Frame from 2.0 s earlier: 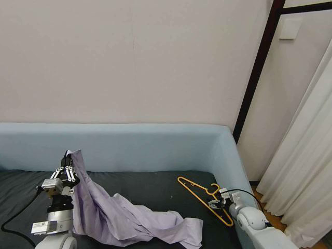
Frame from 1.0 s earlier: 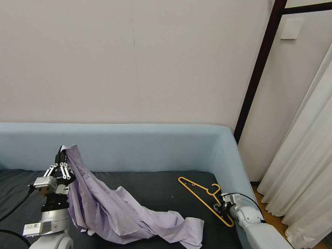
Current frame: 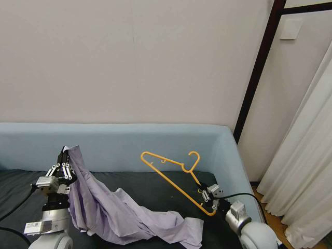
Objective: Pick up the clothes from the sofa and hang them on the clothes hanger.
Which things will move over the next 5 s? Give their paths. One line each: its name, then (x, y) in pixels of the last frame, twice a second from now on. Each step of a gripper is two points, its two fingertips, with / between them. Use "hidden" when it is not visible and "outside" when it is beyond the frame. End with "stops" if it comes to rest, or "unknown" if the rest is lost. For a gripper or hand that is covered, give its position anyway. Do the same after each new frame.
lavender shirt: (122, 212) (122, 212) (123, 212) (123, 212) (126, 212) (127, 202) (131, 195) (136, 188) (139, 185) (140, 192) (136, 199)
yellow clothes hanger: (183, 177) (170, 195) (159, 194) (148, 193) (140, 186) (135, 171) (146, 158) (160, 146) (163, 144) (159, 149) (149, 159)
robot's left gripper: (64, 149)/(64, 149) (65, 148)/(65, 148) (66, 149)/(66, 149) (67, 148)/(67, 148) (74, 150)/(74, 150) (109, 163)/(109, 163) (134, 182)/(134, 182) (148, 195)/(148, 195) (135, 189)/(141, 192) (110, 176)/(130, 190) (107, 146)/(121, 169)
robot's right gripper: (199, 183)/(199, 184) (190, 195)/(190, 196) (173, 202)/(173, 203) (171, 189)/(170, 190) (161, 186)/(161, 187) (155, 173)/(154, 174) (168, 155)/(167, 155) (181, 146)/(180, 147) (187, 146)/(186, 147) (185, 148)/(184, 149) (174, 156)/(173, 157)

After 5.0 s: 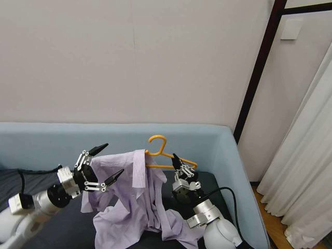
lavender shirt: (136, 199) (129, 199) (123, 200) (126, 203) (123, 201) (120, 199) (119, 199) (119, 199) (121, 198) (126, 193) (130, 189)
yellow clothes hanger: (149, 159) (141, 160) (135, 162) (137, 163) (133, 158) (129, 156) (128, 155) (127, 155) (126, 156) (126, 163) (126, 163)
robot's left gripper: (107, 146)/(121, 169) (100, 144)/(103, 167) (104, 162)/(105, 174) (110, 171)/(110, 172) (106, 164)/(106, 166) (102, 164)/(103, 166) (102, 163)/(102, 165) (102, 164)/(102, 166) (102, 165)/(102, 166) (100, 171)/(100, 172) (94, 174)/(94, 175)
robot's right gripper: (174, 156)/(173, 157) (162, 157)/(162, 158) (157, 157)/(157, 158) (158, 156)/(157, 157) (154, 162)/(148, 167) (157, 194)/(145, 205) (167, 209)/(155, 216) (162, 214)/(158, 216) (162, 201)/(162, 201) (184, 159)/(184, 159) (189, 137)/(189, 137)

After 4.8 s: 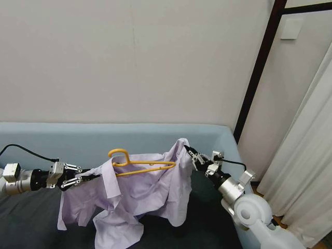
lavender shirt: (129, 190) (133, 187) (138, 185) (140, 185) (140, 186) (140, 187) (140, 188) (141, 188) (141, 188) (140, 184) (138, 187)
yellow clothes hanger: (125, 167) (127, 156) (130, 145) (133, 142) (137, 146) (141, 149) (143, 150) (144, 150) (143, 151) (139, 146) (135, 149)
robot's left gripper: (98, 173)/(98, 175) (93, 172)/(93, 174) (103, 160)/(104, 161) (105, 147)/(106, 148) (105, 148)/(105, 149) (114, 161)/(115, 163) (116, 163)/(116, 164) (117, 162)/(118, 163) (118, 163)/(118, 165) (116, 160)/(117, 162) (99, 150)/(99, 151)
robot's right gripper: (186, 147)/(186, 147) (191, 134)/(191, 134) (169, 169)/(169, 169) (170, 195)/(166, 203) (186, 166)/(171, 182) (181, 157)/(163, 170) (172, 158)/(165, 164) (167, 160)/(167, 160) (151, 165)/(151, 165) (151, 177)/(149, 180) (169, 175)/(162, 194)

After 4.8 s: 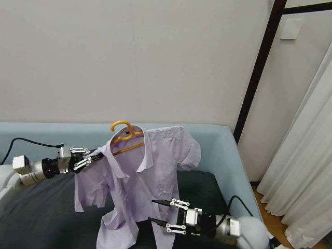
lavender shirt: (139, 181) (136, 197) (138, 209) (143, 210) (144, 205) (153, 190) (175, 157) (197, 143) (219, 139) (241, 130) (259, 119)
yellow clothes hanger: (134, 140) (136, 164) (141, 183) (145, 185) (145, 179) (154, 156) (175, 106) (188, 91) (230, 82) (261, 74) (286, 63)
robot's left gripper: (106, 151)/(106, 152) (102, 168)/(102, 170) (114, 184)/(114, 186) (116, 185)/(116, 187) (116, 186)/(116, 188) (109, 147)/(112, 161) (109, 154)/(117, 177) (115, 167)/(122, 191) (114, 170)/(121, 195) (114, 167)/(122, 192) (113, 169)/(120, 194)
robot's right gripper: (155, 202)/(151, 217) (191, 149)/(179, 170) (182, 176)/(178, 202) (180, 182)/(177, 193) (177, 192)/(177, 194) (183, 165)/(182, 167) (206, 116)/(205, 117) (221, 101)/(219, 102) (252, 93)/(250, 94) (298, 85)/(295, 85) (296, 81)/(294, 81)

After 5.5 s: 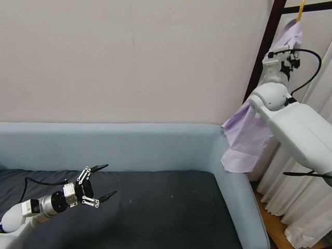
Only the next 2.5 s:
lavender shirt: (266, 98) (265, 93) (262, 97) stops
yellow clothes hanger: (289, 38) (288, 34) (284, 41) (280, 42) stops
robot's left gripper: (107, 167)/(114, 192) (105, 163)/(112, 187) (100, 162)/(108, 185) (98, 160)/(107, 183) (77, 150)/(96, 157) (80, 183)/(105, 179)
robot's right gripper: (293, 58)/(291, 59) (290, 40)/(288, 41) (285, 47)/(283, 47) (285, 44)/(278, 44) (264, 63)/(243, 65) (251, 166)/(226, 167)

